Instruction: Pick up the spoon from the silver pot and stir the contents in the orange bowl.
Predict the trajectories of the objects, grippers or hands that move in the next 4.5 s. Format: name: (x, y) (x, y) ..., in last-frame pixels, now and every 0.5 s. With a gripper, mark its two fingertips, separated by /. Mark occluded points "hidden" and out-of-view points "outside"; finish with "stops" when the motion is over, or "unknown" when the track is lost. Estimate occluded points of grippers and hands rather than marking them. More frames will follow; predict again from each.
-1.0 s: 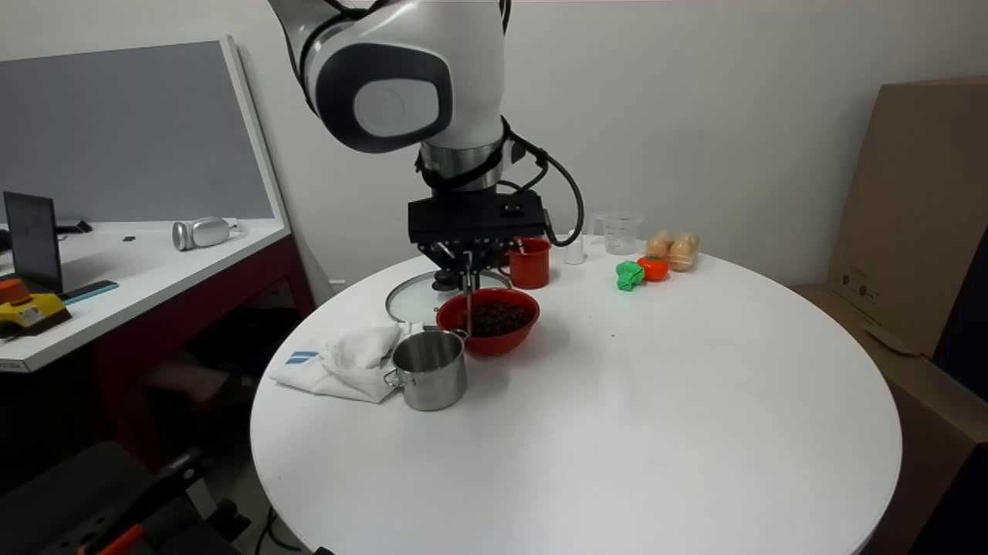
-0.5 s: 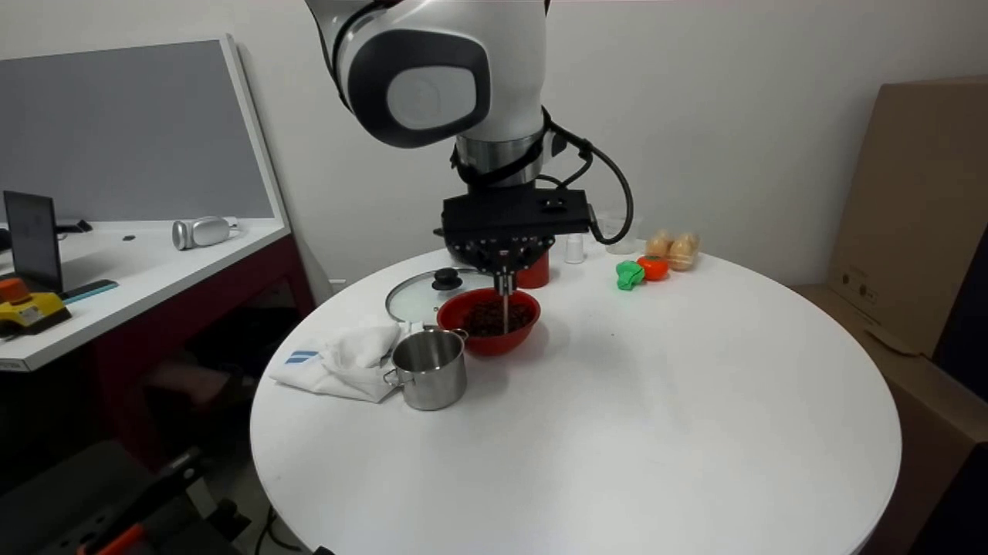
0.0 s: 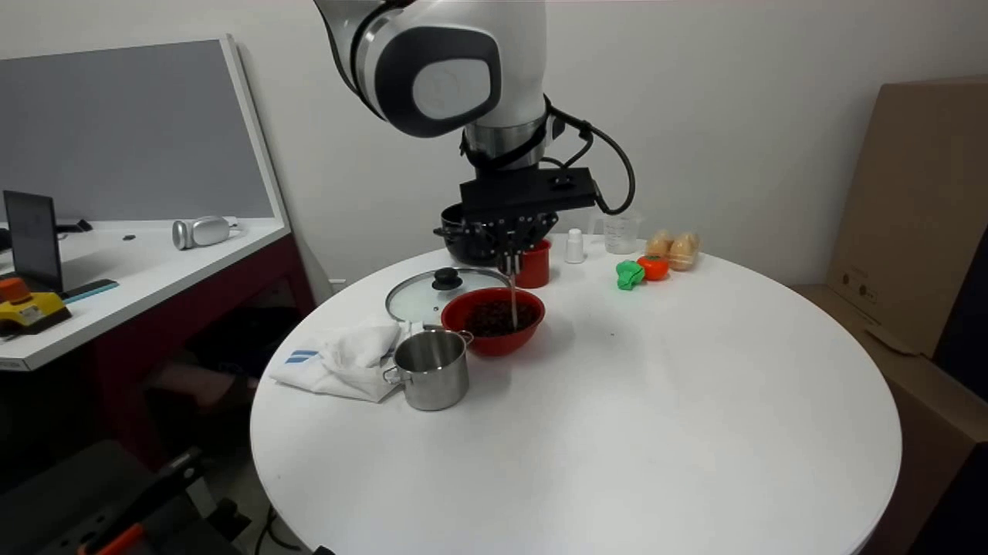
wooden spoon: (513, 296) (491, 291) (469, 287) (466, 285) (491, 286) (492, 281) (480, 277) (470, 284) (458, 297) (445, 311)
orange-red bowl with dark contents: (492, 321) (485, 315) (477, 310) stops
gripper: (514, 273)/(511, 274) (496, 265)/(494, 265) (457, 263)/(455, 263) (465, 273)/(462, 274) (499, 273)/(496, 273) (491, 259)/(489, 260) (477, 257)/(474, 257) (471, 261)/(469, 262) (466, 269)/(438, 279) (469, 256)/(417, 273)

